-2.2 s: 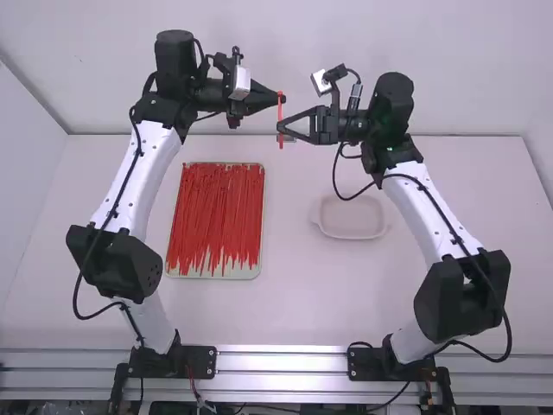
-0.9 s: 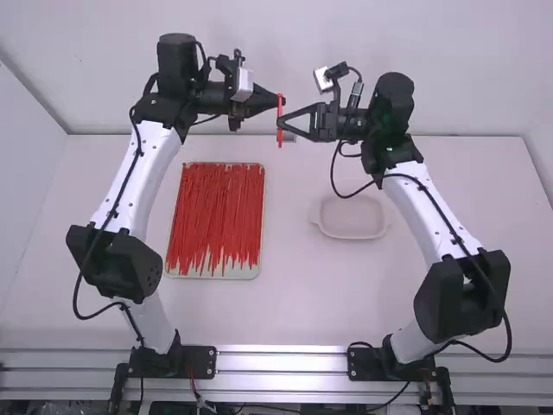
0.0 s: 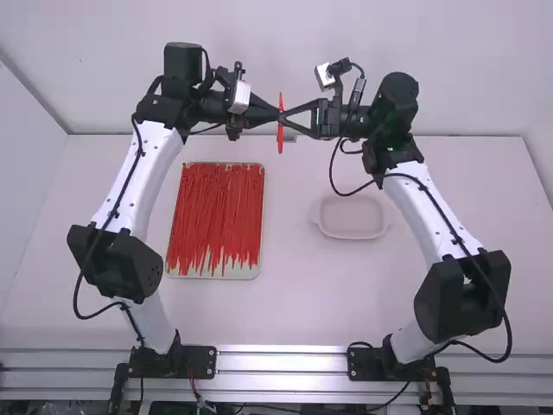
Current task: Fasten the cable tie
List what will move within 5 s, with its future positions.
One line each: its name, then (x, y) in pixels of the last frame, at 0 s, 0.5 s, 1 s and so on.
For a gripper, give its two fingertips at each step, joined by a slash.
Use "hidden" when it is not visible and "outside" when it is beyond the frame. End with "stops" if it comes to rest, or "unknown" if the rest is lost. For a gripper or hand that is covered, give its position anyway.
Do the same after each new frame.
red cable tie: (280, 126) (284, 131) (287, 136) (294, 140) (292, 140) (291, 140) (291, 144) (293, 152) (294, 155) (296, 146) (289, 124)
robot's left gripper: (287, 116)/(287, 116) (290, 119)/(290, 119) (295, 126)/(295, 126) (303, 129)/(303, 129) (300, 127)/(300, 127) (300, 127)/(300, 127) (298, 134)/(298, 134) (296, 154)/(296, 154) (294, 177)/(294, 177) (295, 171)/(295, 171) (298, 135)/(298, 135)
robot's right gripper: (280, 116)/(280, 116) (292, 113)/(292, 114) (297, 108)/(297, 111) (292, 109)/(292, 110) (294, 110)/(294, 110) (295, 110)/(295, 110) (294, 114)/(294, 114) (296, 113)/(296, 113) (301, 110)/(301, 110) (310, 105)/(308, 106) (313, 115)/(307, 117)

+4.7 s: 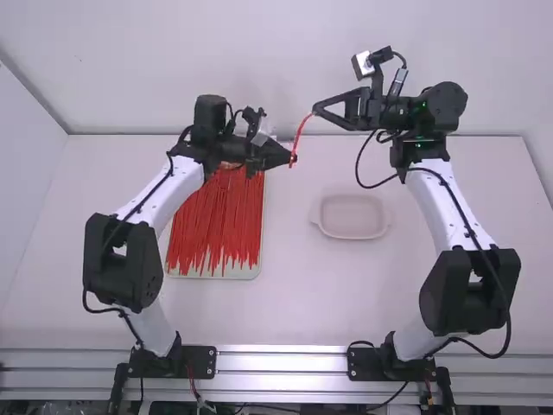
red cable tie: (296, 141) (284, 113) (272, 84) (274, 86) (287, 94) (288, 91) (297, 86) (311, 87) (336, 98) (343, 132) (351, 165)
robot's left gripper: (296, 160)/(296, 160) (293, 127)/(293, 127) (273, 118)/(273, 118) (274, 123)/(274, 123) (288, 131)/(288, 131) (291, 130)/(291, 130) (293, 130)/(293, 130) (292, 104)/(290, 141) (283, 124)/(287, 143) (276, 147)/(286, 158) (265, 155)/(281, 164)
robot's right gripper: (316, 106)/(314, 108) (313, 118)/(307, 119) (284, 137)/(278, 129) (292, 117)/(289, 108) (291, 110)/(289, 105) (285, 112)/(283, 108) (283, 109)/(283, 109) (301, 109)/(301, 109) (327, 118)/(327, 118) (343, 154)/(343, 154) (347, 178)/(347, 178)

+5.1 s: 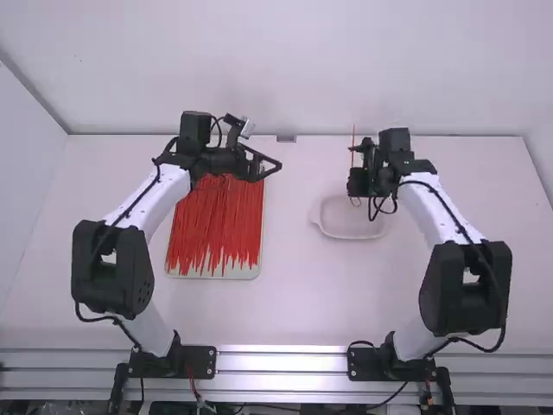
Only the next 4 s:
red cable tie: (353, 172) (350, 196) (343, 205) stops
robot's left gripper: (264, 157)/(281, 166) (262, 159)/(280, 167) (262, 159)/(280, 167) (239, 162)/(259, 166) (221, 152)/(244, 160) (203, 151)/(223, 160) (179, 178)/(189, 180) (174, 212)/(174, 212) (178, 232)/(178, 232)
robot's right gripper: (348, 186)/(348, 186) (350, 207)/(350, 207) (336, 210)/(365, 213) (331, 200)/(365, 202) (354, 192)/(387, 192) (387, 193)/(412, 194) (399, 204)/(409, 204) (397, 231)/(397, 231) (394, 240)/(394, 240)

